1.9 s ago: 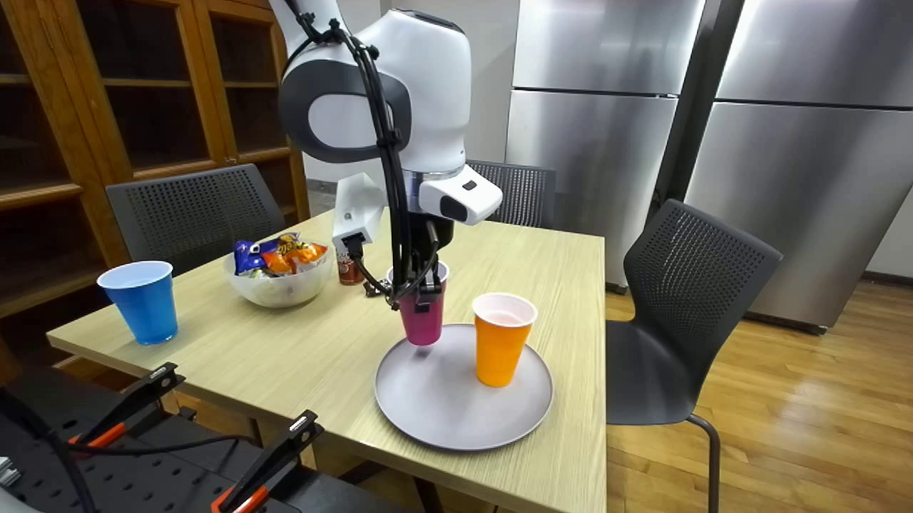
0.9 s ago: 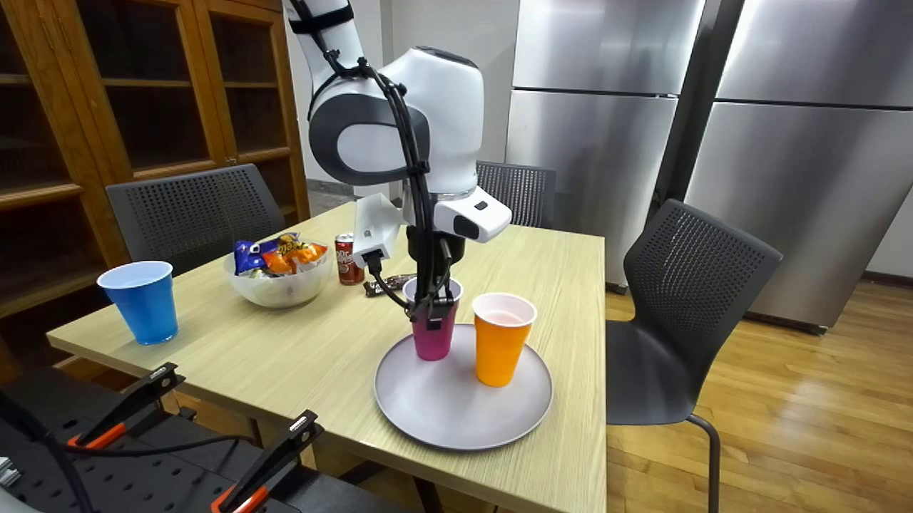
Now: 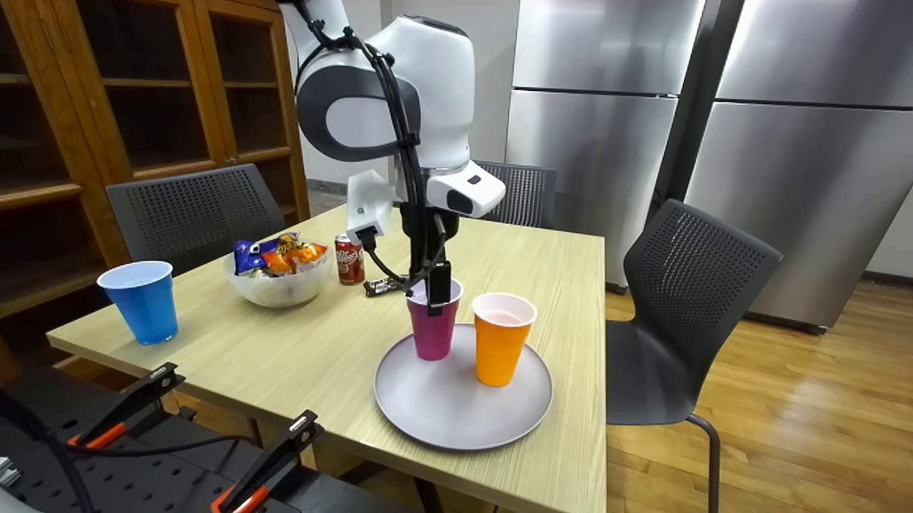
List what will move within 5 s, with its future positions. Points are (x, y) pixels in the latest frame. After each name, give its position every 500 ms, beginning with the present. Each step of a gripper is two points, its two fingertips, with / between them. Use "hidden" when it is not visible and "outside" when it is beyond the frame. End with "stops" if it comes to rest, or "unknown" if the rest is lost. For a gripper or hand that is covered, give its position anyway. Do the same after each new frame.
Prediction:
gripper: (436, 315)/(423, 279) (407, 290)/(392, 255) (356, 277)/(337, 246) (305, 266)/(279, 241) (247, 261)/(212, 242) (193, 265)/(150, 249) (181, 278)/(136, 267) (182, 285)/(138, 276) (181, 300)/(153, 293) (172, 303)/(168, 302) (171, 296)/(170, 296)

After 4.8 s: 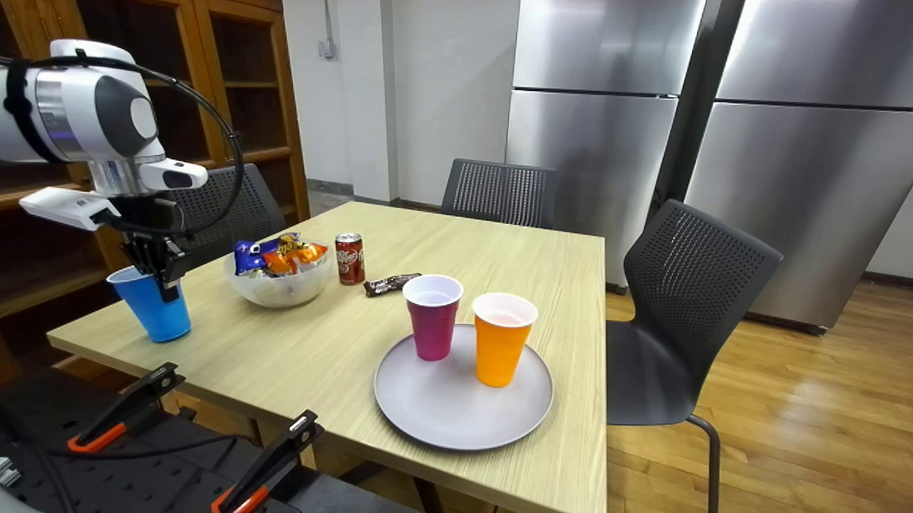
blue plastic cup: (153, 302) (159, 297) (189, 290) (225, 283) (261, 275) (294, 278) (320, 285) (339, 293) (353, 301) (364, 314) (377, 327)
gripper: (171, 298)/(170, 297) (173, 294)/(172, 294) (186, 292)/(185, 291) (223, 280)/(222, 279) (271, 278)/(271, 277) (304, 283)/(303, 282) (329, 291)/(328, 290) (347, 299)/(347, 299) (362, 307)/(361, 306) (372, 320)/(371, 319) (384, 334)/(384, 333)

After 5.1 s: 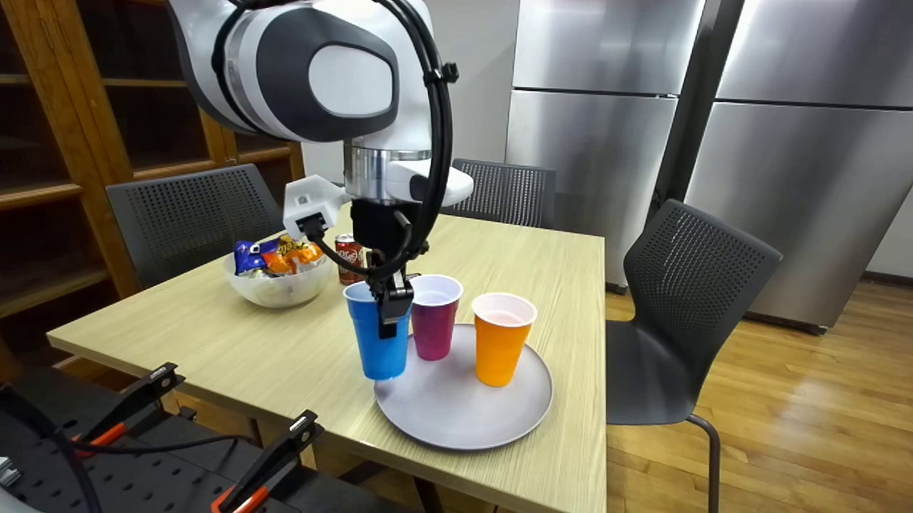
blue plastic cup: (379, 329) (401, 344) (415, 349) (425, 356) (432, 368) (437, 371) (434, 368) (431, 370) (429, 373) stops
gripper: (386, 336)/(386, 335) (406, 352)/(405, 351) (421, 367)/(421, 366) (422, 368)/(422, 367) (430, 387)/(430, 386) (434, 390)/(434, 389) (427, 387)/(427, 386) (423, 390)/(423, 388) (421, 393)/(422, 391) (416, 409)/(423, 382) (410, 425)/(427, 363)

